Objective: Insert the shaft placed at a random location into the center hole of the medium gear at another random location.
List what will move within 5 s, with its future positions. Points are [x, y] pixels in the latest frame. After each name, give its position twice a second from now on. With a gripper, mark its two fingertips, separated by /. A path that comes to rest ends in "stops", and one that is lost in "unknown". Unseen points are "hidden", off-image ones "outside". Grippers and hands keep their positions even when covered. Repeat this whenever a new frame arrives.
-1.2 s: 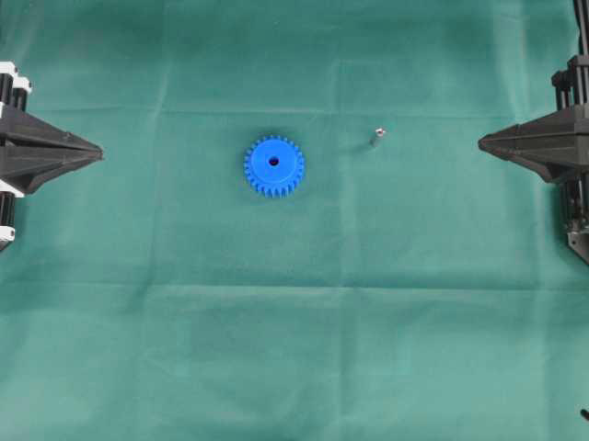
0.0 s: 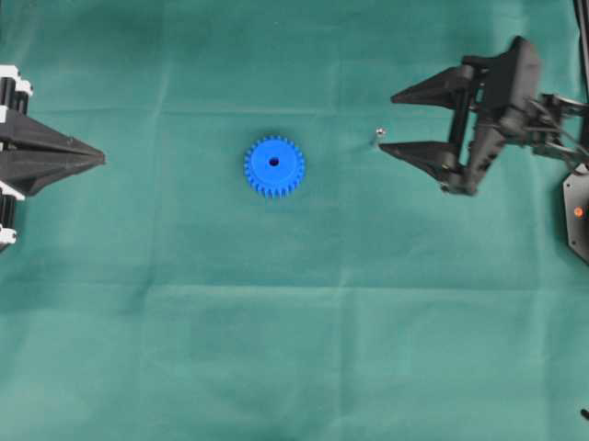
small metal shaft: [377, 138] [377, 138] [377, 138] [376, 137] [371, 125] [346, 125] [309, 139] [284, 146] [271, 152] stops
robot's right gripper: [377, 148]/[389, 94] [369, 152]/[382, 106] [368, 151]/[380, 112] [373, 134]/[375, 127] [365, 119]/[367, 112] [364, 112]/[367, 105] [310, 134]/[311, 126] [261, 144]/[263, 136] [261, 144]/[262, 136] [260, 153]/[261, 145] [259, 149]/[260, 141]

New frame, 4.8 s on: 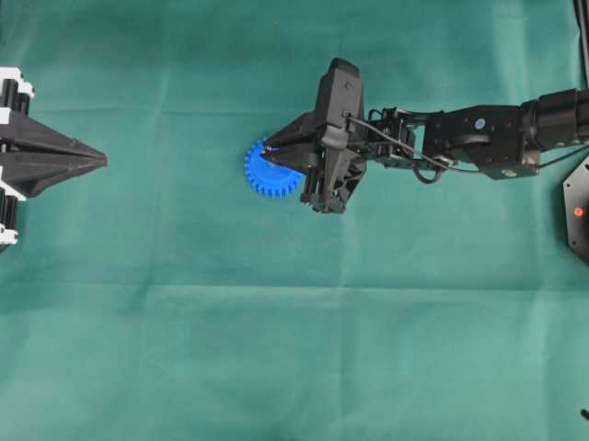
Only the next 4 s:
robot's right gripper: [259, 152]/[261, 145] [258, 143]/[260, 135] [260, 149]/[261, 142] [261, 148]/[262, 140] [264, 144]/[265, 136] [267, 153]/[268, 145] [267, 160]/[268, 152] [266, 161]/[268, 152] [257, 172]/[267, 121]

